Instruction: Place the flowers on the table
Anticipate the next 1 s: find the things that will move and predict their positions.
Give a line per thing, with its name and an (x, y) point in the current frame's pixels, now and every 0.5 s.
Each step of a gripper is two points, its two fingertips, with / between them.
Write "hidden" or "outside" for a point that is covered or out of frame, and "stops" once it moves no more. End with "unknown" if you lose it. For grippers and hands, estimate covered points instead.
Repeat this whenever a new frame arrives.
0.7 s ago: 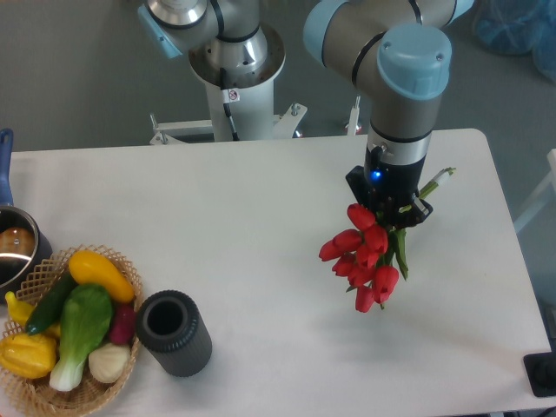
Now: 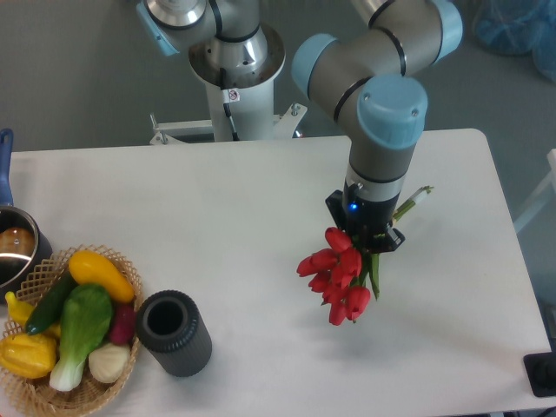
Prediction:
red tulip bouquet: (349, 265) (331, 269) (301, 281)
black robot gripper: (357, 247)/(367, 255) (340, 255)/(349, 263) (320, 245)/(354, 272)

